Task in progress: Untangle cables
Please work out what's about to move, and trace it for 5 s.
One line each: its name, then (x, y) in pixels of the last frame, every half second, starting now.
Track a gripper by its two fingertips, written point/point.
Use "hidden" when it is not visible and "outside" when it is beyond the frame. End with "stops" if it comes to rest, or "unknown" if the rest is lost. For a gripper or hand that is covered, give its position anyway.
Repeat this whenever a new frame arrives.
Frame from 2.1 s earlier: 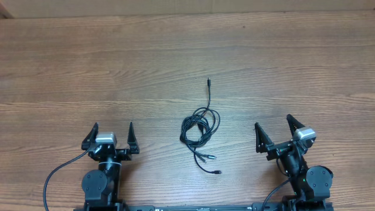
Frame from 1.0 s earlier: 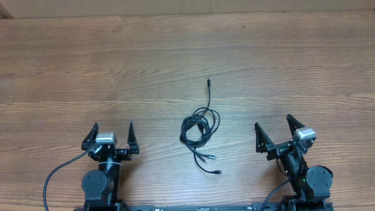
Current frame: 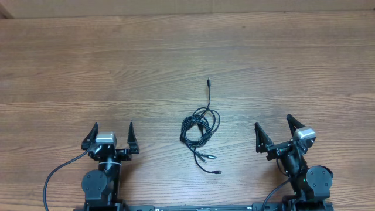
tangled black cable bundle: (199, 130) (199, 130) (199, 130) (199, 130) (199, 130) (199, 129) (199, 129) (198, 128) (179, 135) (183, 130) (183, 130)
robot's left gripper: (98, 124)/(130, 123) (101, 118)/(134, 120) (100, 128)/(135, 132) (143, 101)/(166, 121) (147, 128)/(163, 120) (166, 132)/(179, 124) (175, 132)/(192, 134) (182, 128)/(182, 128) (159, 145)/(171, 142) (159, 137)/(181, 134) (156, 120)/(184, 124)

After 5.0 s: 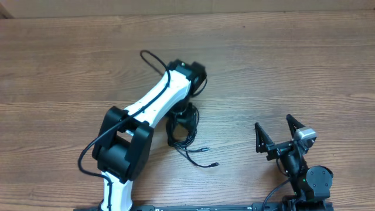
tangled black cable bundle: (183, 130) (183, 130) (183, 130) (183, 130) (183, 130) (180, 135) (179, 136) (178, 137) (178, 137) (176, 136) (174, 130)
robot's left gripper: (156, 120)/(184, 124) (139, 91)/(175, 92) (128, 123)/(161, 118) (160, 115)/(181, 116) (172, 113)/(184, 117) (169, 124)/(169, 124) (152, 134)/(174, 120) (147, 137)/(173, 128) (151, 149)/(165, 144) (163, 143)/(163, 143) (179, 136)/(179, 135)
robot's right gripper: (258, 124)/(286, 116) (255, 127)/(257, 129) (251, 132)/(261, 141) (241, 128)/(252, 140) (237, 133)/(246, 144) (237, 133)/(246, 144) (237, 133)/(247, 144) (237, 133)/(247, 144) (237, 134)/(247, 145) (237, 142)/(246, 153) (234, 152)/(239, 166)

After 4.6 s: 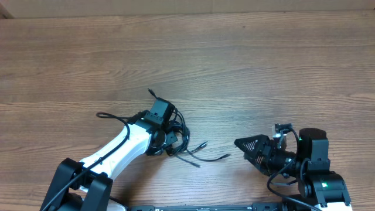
tangled black cable bundle: (176, 135) (173, 128) (170, 121) (168, 114) (170, 117) (172, 121) (173, 125) (169, 132) (174, 135) (183, 136) (192, 137)
robot's left gripper: (166, 144)/(166, 144) (178, 133)/(179, 133) (170, 122)/(170, 121) (161, 129)/(161, 129) (161, 138)/(161, 137) (167, 140)/(167, 140) (165, 139)/(165, 138) (154, 142)/(154, 142) (159, 142)/(159, 142) (175, 141)/(176, 141) (179, 142)/(180, 142)
robot's right gripper: (236, 144)/(244, 155) (233, 150)/(240, 169) (232, 136)/(237, 152) (199, 144)/(209, 160) (190, 135)/(199, 155) (192, 134)/(196, 144) (188, 137)/(202, 150) (198, 169)/(205, 171) (190, 152)/(192, 150) (188, 141)/(192, 141) (201, 138)/(206, 138)

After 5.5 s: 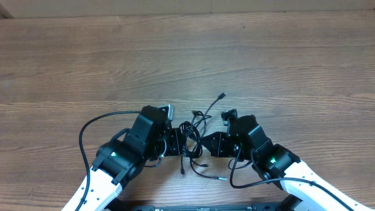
tangled black cable bundle: (194, 138) (193, 135) (192, 135) (192, 133) (173, 143) (164, 146) (164, 147) (163, 147) (162, 144) (170, 133) (172, 130)
robot's left gripper: (184, 138)/(184, 137) (185, 135)/(185, 135) (190, 132)/(190, 132) (195, 126)/(195, 126) (192, 129)/(192, 129) (141, 132)/(169, 124) (143, 118)/(168, 129) (159, 125)/(177, 145) (167, 134)/(168, 135) (167, 107)/(184, 111) (136, 133)/(163, 125)
robot's right gripper: (202, 141)/(202, 141) (196, 148)/(201, 148) (195, 145)/(199, 147) (193, 144)/(196, 149) (191, 142)/(193, 145) (203, 151)/(210, 158) (201, 150)/(213, 160) (202, 149)/(216, 160) (202, 148)/(217, 160) stops

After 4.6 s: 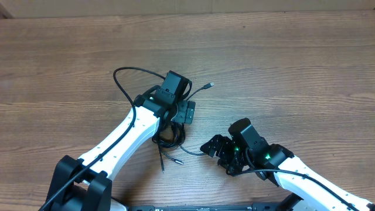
tangled black cable bundle: (172, 130) (172, 130) (172, 130) (171, 130) (171, 125) (175, 128) (174, 125) (175, 125) (172, 128) (164, 131) (164, 128)
robot's left gripper: (161, 106)/(188, 111) (133, 134)/(160, 123) (141, 134)/(163, 128) (144, 133)/(161, 130) (154, 131)/(154, 131) (156, 137)/(163, 134) (156, 129)/(159, 128) (158, 130)/(158, 130) (163, 124)/(163, 124) (145, 137)/(145, 137) (146, 135)/(146, 135)
robot's right gripper: (202, 150)/(218, 161) (202, 150)/(219, 161) (203, 150)/(219, 162) (203, 151)/(220, 163) (203, 152)/(220, 162) (194, 152)/(211, 153) (194, 151)/(211, 150) (195, 152)/(213, 151) (203, 150)/(215, 148) (189, 134)/(196, 131) (178, 134)/(184, 132)

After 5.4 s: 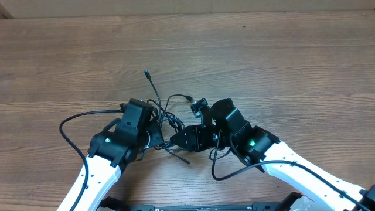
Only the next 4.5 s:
tangled black cable bundle: (168, 127) (171, 127) (177, 122) (180, 123) (182, 124) (186, 123) (186, 122) (191, 123) (197, 124) (204, 128)
robot's left gripper: (154, 133)/(154, 133) (160, 132)/(160, 132) (171, 123)/(171, 123) (177, 120)/(177, 120) (179, 118)/(180, 118) (179, 119)/(179, 119) (179, 120)/(179, 120) (187, 118)/(187, 118) (188, 120)/(188, 120) (178, 126)/(179, 126)
robot's right gripper: (173, 139)/(179, 138) (177, 135)/(185, 135) (180, 137)/(188, 137) (177, 136)/(182, 137) (178, 140)/(178, 140) (207, 140)/(207, 140) (207, 128)/(214, 132) (188, 130)/(196, 132) (202, 132)/(202, 132) (205, 116)/(205, 116)

